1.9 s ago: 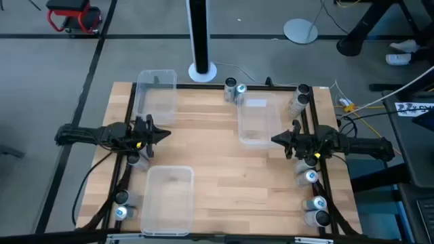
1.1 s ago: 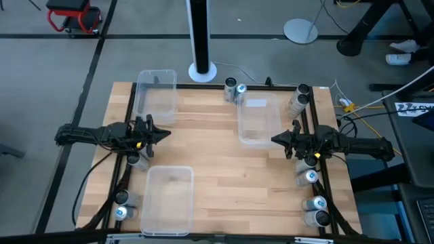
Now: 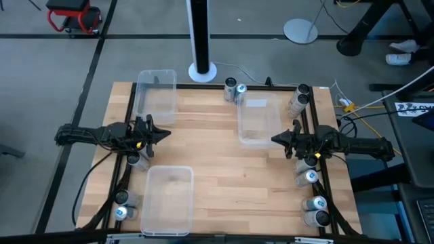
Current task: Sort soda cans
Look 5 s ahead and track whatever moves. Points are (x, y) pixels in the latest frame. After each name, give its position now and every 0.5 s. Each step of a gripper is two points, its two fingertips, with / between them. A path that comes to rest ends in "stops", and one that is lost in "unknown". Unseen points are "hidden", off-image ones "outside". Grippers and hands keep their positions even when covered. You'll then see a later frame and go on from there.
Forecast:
clear plastic bin with white label: (259, 119) (259, 119) (259, 119) (259, 119) (259, 119) (259, 119) (259, 119) (259, 119) (258, 118) (250, 116) (250, 121)
robot's left gripper: (171, 133)/(171, 133) (171, 133)/(171, 133) (169, 126)/(169, 126) (169, 125)/(169, 125) (169, 125)/(169, 125) (167, 122)/(167, 123) (164, 119)/(164, 119) (160, 116)/(160, 116) (163, 118)/(163, 119) stops
robot's right gripper: (271, 140)/(271, 139) (274, 135)/(274, 134) (281, 131)/(281, 130) (263, 131)/(263, 130) (257, 125)/(256, 124) (256, 120)/(255, 119) (260, 141)/(255, 131) (261, 147)/(255, 137) (262, 145)/(258, 138) (263, 143)/(262, 142) (261, 144)/(261, 143)

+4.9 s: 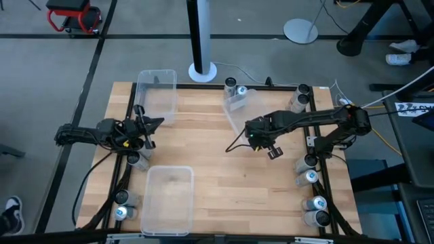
clear plastic bin with white label: (250, 118) (251, 128) (251, 139) (252, 150) (251, 164) (251, 174) (251, 177) (252, 180) stops
blue and silver can: (240, 96) (241, 101) (241, 106) (241, 110) stops
robot's right gripper: (262, 144)/(261, 143) (261, 149)/(260, 148) (261, 163)/(260, 163) (258, 180)/(258, 179) (254, 202)/(254, 199) (254, 210)/(254, 207) (256, 217)/(254, 207) (251, 166)/(247, 155) (247, 134)/(242, 123) (254, 106)/(244, 93) (253, 99)/(241, 89)

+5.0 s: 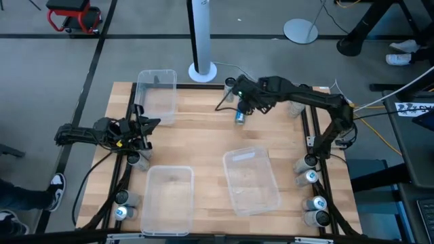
blue and silver can: (241, 110) (241, 110) (241, 110) (241, 110) (241, 110) (241, 110) (241, 110) (241, 110) (237, 111) (232, 115) (227, 119)
robot's left gripper: (160, 120)/(160, 120) (160, 120)/(160, 120) (158, 119)/(158, 119) (160, 120)/(160, 120) (160, 120)/(160, 120) (160, 120)/(160, 120) (160, 120)/(160, 120) (161, 120)/(161, 121) (160, 111)/(163, 121) (180, 103)/(185, 115) (206, 111)/(208, 124)
robot's right gripper: (253, 99)/(241, 89) (257, 101)/(243, 95) (256, 104)/(242, 100) (252, 111)/(239, 107) (247, 112)/(234, 109) (247, 115)/(235, 112) (246, 115)/(238, 114) (243, 113)/(235, 110) (239, 112)/(232, 107) (230, 120)/(225, 113) (226, 123)/(222, 113)

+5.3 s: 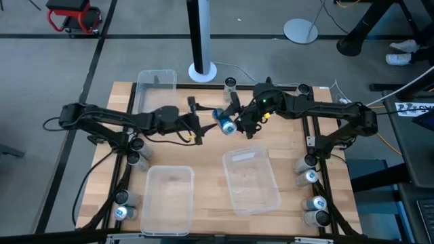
blue and silver can: (224, 121) (223, 124) (222, 127) (220, 125) (217, 120) (216, 117) (215, 116) (217, 118) (219, 119) (221, 119) (234, 132)
robot's left gripper: (216, 110)/(219, 124) (222, 113)/(223, 127) (223, 114)/(224, 128) (223, 114)/(225, 126) (218, 109)/(220, 121) (214, 110)/(217, 120) (215, 112)/(218, 122) (215, 118)/(217, 128) (216, 119)/(217, 129) (215, 117)/(217, 130) (197, 118)/(199, 132)
robot's right gripper: (221, 129)/(217, 120) (220, 134)/(215, 125) (219, 134)/(215, 125) (218, 134)/(214, 125) (228, 130)/(221, 116) (235, 114)/(232, 97) (228, 120)/(222, 105) (222, 129)/(214, 114) (219, 131)/(212, 119) (220, 130)/(214, 121) (243, 139)/(235, 129)

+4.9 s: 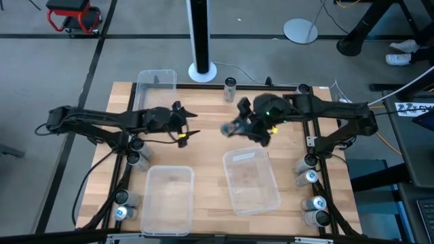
blue and silver can: (231, 128) (248, 157) (251, 162) stops
robot's left gripper: (198, 117)/(200, 131) (194, 128)/(195, 143) stops
robot's right gripper: (239, 135)/(232, 125) (254, 162)/(247, 151) (254, 167)/(249, 156) (252, 168)/(247, 158) (254, 168)/(248, 158) (254, 169)/(247, 156) (250, 169)/(242, 156) (267, 166)/(258, 152) (286, 179)/(278, 164) (302, 192)/(300, 176) (304, 196)/(303, 180)

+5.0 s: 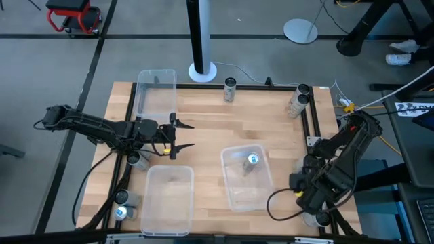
silver can with blue tab: hidden hidden hidden hidden hidden hidden hidden hidden hidden (294, 188) (287, 181)
robot's right gripper: (305, 197)/(304, 180) (313, 200)/(313, 184) (314, 192)/(314, 176) (312, 186)/(313, 171) (311, 183)/(311, 168) (309, 183)/(310, 168) (307, 185)/(307, 170) (308, 184)/(308, 172) (305, 187)/(305, 175) (302, 192)/(300, 178) (295, 184)/(294, 170)

